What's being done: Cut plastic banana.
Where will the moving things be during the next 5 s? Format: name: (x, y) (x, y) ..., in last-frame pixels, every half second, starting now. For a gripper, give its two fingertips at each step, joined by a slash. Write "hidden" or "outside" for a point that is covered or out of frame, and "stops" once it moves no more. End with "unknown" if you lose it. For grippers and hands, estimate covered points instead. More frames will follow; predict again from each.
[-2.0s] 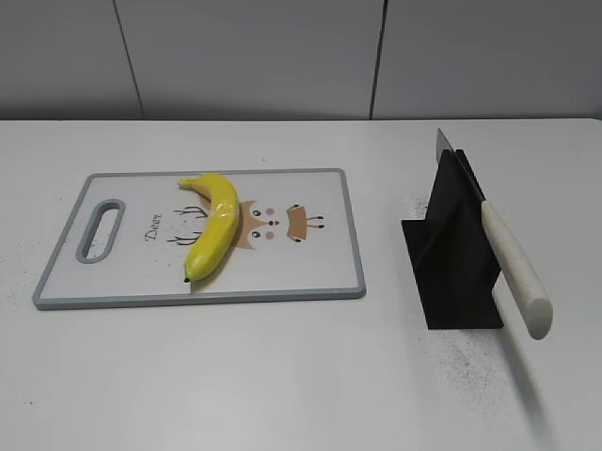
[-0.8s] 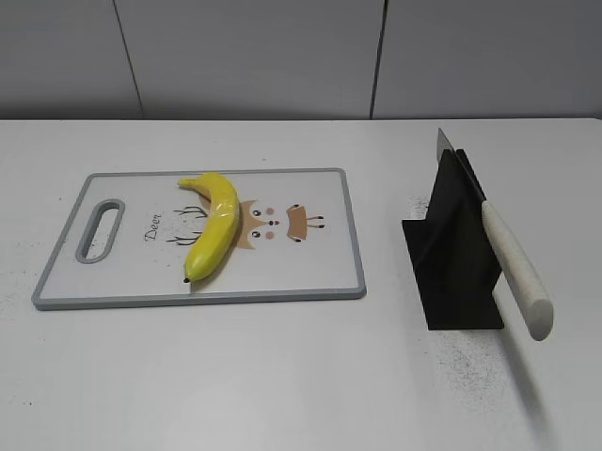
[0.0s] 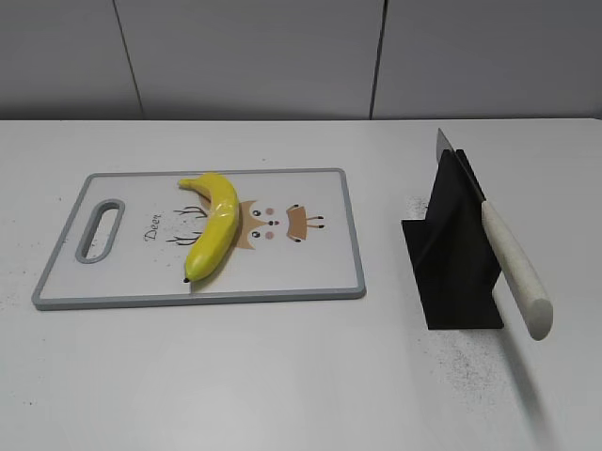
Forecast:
knife with white handle: (489, 222) (489, 222) (489, 222) (489, 222) (491, 211) (503, 157) (487, 76) (404, 49) (317, 87) (248, 123) (234, 126)
robot's left gripper: outside outside outside outside outside outside outside outside outside/(4, 107) (126, 77)/(127, 123) (163, 114)/(163, 145)
robot's right gripper: outside (599, 257)/outside (509, 261)/(574, 252) (477, 284)/(518, 284) (485, 280)/(504, 281) (509, 199)/(529, 200) (511, 107)/(529, 103) (445, 77)/(455, 67) (388, 102)/(390, 91) (337, 129)/(335, 119) (317, 143)/(315, 133)

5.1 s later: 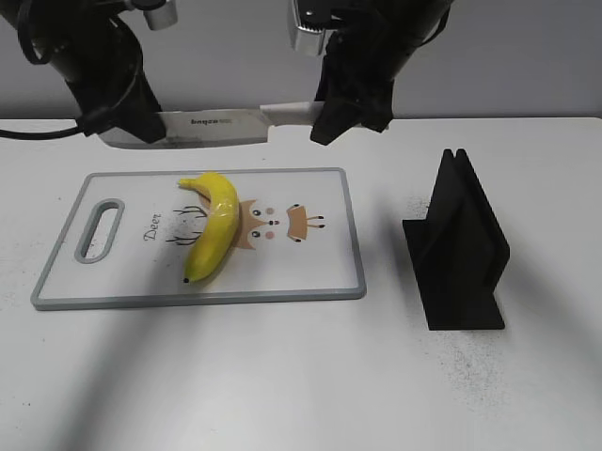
knife with white handle: (233, 125) (249, 132) (252, 203) (250, 162) (248, 121) (265, 99) (314, 89) (361, 29) (401, 62) (472, 99) (504, 127)
robot's left gripper: (165, 118)/(165, 138) (181, 146)/(181, 147) (197, 214)/(197, 215) (189, 187)/(189, 188) (161, 113)/(161, 113) (161, 90)/(161, 122) outside outside outside outside outside
robot's right gripper: (315, 139)/(313, 129) (319, 141)/(319, 131) (325, 226)/(325, 218) (323, 189)/(322, 180) (321, 110)/(321, 100) (334, 110)/(333, 100) (374, 104)/(376, 93) (384, 43)/(396, 38) (409, 91)/(425, 90) (478, 135)/(497, 135) (507, 177)/(527, 178)

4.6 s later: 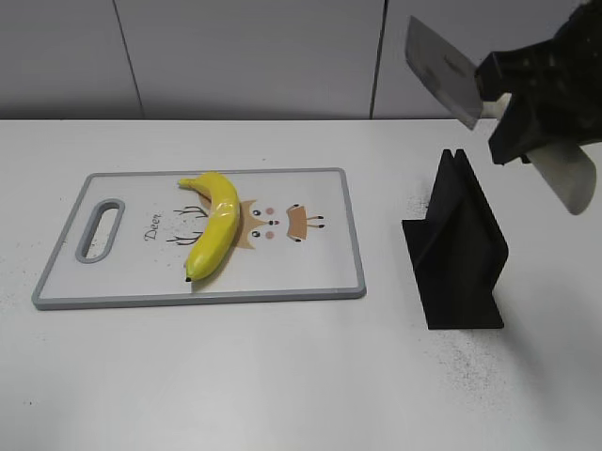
knife with white handle: (495, 110) (507, 134) (498, 155) (486, 165) (485, 165) (492, 168) (492, 191) (488, 207) (485, 212) stops
robot's right gripper: (499, 148)/(519, 149) (508, 174)/(528, 175) (497, 190)/(517, 191) (482, 221)/(500, 221) (475, 215)/(494, 217) (489, 212)/(508, 213) (492, 235)/(511, 236) (464, 237)/(527, 239) (509, 160)/(586, 141) outside outside

